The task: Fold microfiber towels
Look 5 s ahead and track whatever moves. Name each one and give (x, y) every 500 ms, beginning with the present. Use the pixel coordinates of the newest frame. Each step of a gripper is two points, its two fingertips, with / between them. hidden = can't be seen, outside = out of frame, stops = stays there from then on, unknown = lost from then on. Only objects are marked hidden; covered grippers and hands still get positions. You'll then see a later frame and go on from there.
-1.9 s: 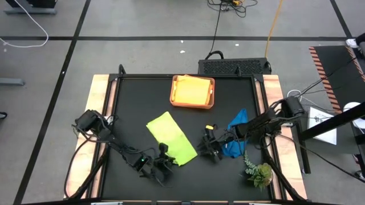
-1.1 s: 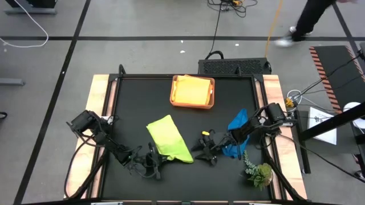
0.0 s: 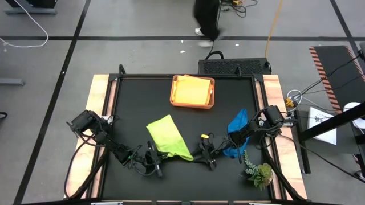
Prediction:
lime green microfiber towel: (169, 140) (170, 142) (169, 154) (168, 155) (169, 151) (170, 146) (169, 146) (169, 146) (168, 146) (165, 152) (164, 150)
left gripper: (169, 153)/(169, 155) (171, 158)/(171, 159) (164, 166)/(164, 168) (164, 161)/(163, 162) (168, 150)/(167, 151) (169, 141)/(169, 143) (168, 144)/(167, 146) (166, 146)/(166, 148) (164, 154)/(163, 155) (156, 160)/(155, 162) (155, 151)/(155, 153)
right gripper: (190, 154)/(193, 161) (193, 159)/(194, 162) (196, 165)/(198, 168) (190, 161)/(194, 165) (185, 153)/(187, 160) (181, 149)/(183, 158) (186, 137)/(186, 143) (186, 139)/(187, 143) (184, 148)/(185, 150) (177, 149)/(178, 151) (175, 136)/(175, 138)

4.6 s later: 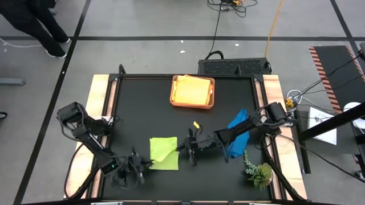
left gripper: (154, 162)/(153, 163) (154, 151)/(154, 153) (153, 150)/(153, 153) (149, 149)/(151, 153) (151, 149)/(150, 155) (164, 162)/(163, 166) (167, 153)/(166, 161) (166, 154)/(162, 167) (167, 159)/(160, 170) (165, 159)/(159, 169) (163, 159)/(159, 168)
right gripper: (176, 149)/(176, 150) (174, 136)/(175, 138) (171, 136)/(172, 138) (170, 134)/(171, 139) (172, 146)/(175, 153) (173, 158)/(177, 166) (174, 154)/(178, 162) (175, 157)/(179, 163) (174, 158)/(178, 164) stops

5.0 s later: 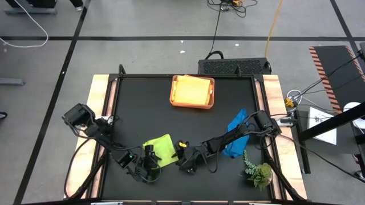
lime green microfiber towel: (160, 151) (160, 151) (159, 151) (160, 148) (164, 146) (168, 144) (167, 143) (170, 136) (180, 123) (189, 109) (193, 100)
left gripper: (163, 159)/(159, 168) (161, 159)/(159, 166) (161, 161)/(159, 165) (161, 159)/(159, 162) (163, 154)/(162, 156) (166, 149)/(165, 151) (165, 145)/(164, 147) (162, 140)/(162, 144) (160, 136)/(161, 142) (158, 131)/(160, 139) (157, 127)/(159, 136)
right gripper: (171, 157)/(176, 163) (171, 154)/(175, 161) (171, 154)/(175, 160) (171, 152)/(173, 156) (171, 148)/(173, 151) (171, 144)/(172, 147) (171, 142)/(172, 144) (175, 135)/(176, 137) (184, 120)/(185, 122) (194, 105)/(194, 107) (196, 93)/(196, 95)

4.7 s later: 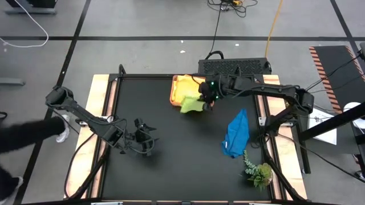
lime green microfiber towel: (193, 104) (193, 98) (193, 92) (193, 92) (194, 92) (194, 92) (195, 92) stops
left gripper: (157, 129)/(159, 138) (157, 126)/(160, 135) (158, 122)/(160, 132) (158, 122)/(161, 132) (159, 122)/(161, 132) (159, 122)/(161, 132) (159, 122)/(161, 132) (161, 124)/(164, 133) (167, 127)/(169, 137) (172, 131)/(174, 140) (174, 132)/(175, 141)
right gripper: (197, 99)/(198, 101) (195, 89)/(195, 91) (192, 80)/(193, 82) (193, 81)/(193, 86) (194, 82)/(193, 90) (195, 83)/(194, 90) (196, 83)/(195, 90) (198, 89)/(198, 95) (203, 101)/(202, 107) (207, 114)/(206, 120) (211, 118)/(210, 123)

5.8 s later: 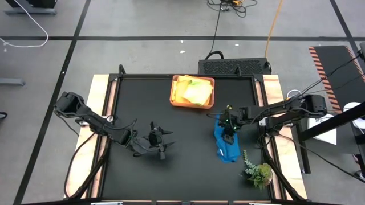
blue microfiber towel: (227, 141) (207, 148) (202, 144) (202, 143) (202, 143) (202, 143) (198, 143) (179, 143) (160, 144) (163, 134) (164, 136)
left gripper: (174, 132)/(175, 142) (174, 132)/(175, 142) (182, 145)/(182, 155) (182, 137)/(184, 146) (182, 137)/(184, 145) (182, 140)/(183, 145) (181, 141)/(181, 143) (174, 134)/(174, 136) (167, 126)/(168, 128) (167, 117)/(167, 118) (167, 117)/(167, 119)
right gripper: (217, 122)/(217, 124) (206, 140)/(207, 142) (203, 137)/(204, 138) (202, 136)/(204, 138) (202, 136)/(204, 138) (202, 136)/(204, 138) (201, 137)/(202, 139) (192, 142)/(195, 146) (183, 147)/(187, 153) (171, 147)/(173, 156) (175, 145)/(176, 153)

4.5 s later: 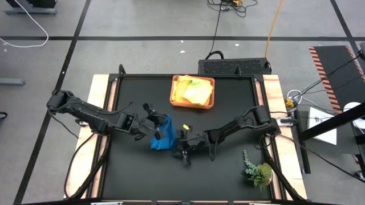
blue microfiber towel: (163, 134) (164, 136) (164, 136) (165, 136) (167, 140) (172, 147) (173, 152) (163, 152) (152, 151) stops
left gripper: (167, 117)/(167, 118) (167, 117)/(167, 119) (167, 117)/(167, 119) (167, 117)/(167, 119) (162, 125)/(162, 127) (154, 139)/(155, 140) (149, 148)/(149, 149) (153, 140)/(153, 142) (157, 133)/(157, 135) stops
right gripper: (171, 147)/(173, 156) (175, 145)/(176, 153) (174, 145)/(175, 151) (174, 145)/(175, 149) (181, 147)/(182, 151) (193, 152)/(194, 154) (200, 154)/(201, 156) (188, 146)/(189, 150) (176, 138)/(176, 145) (173, 147)/(173, 154) (169, 149)/(171, 155)

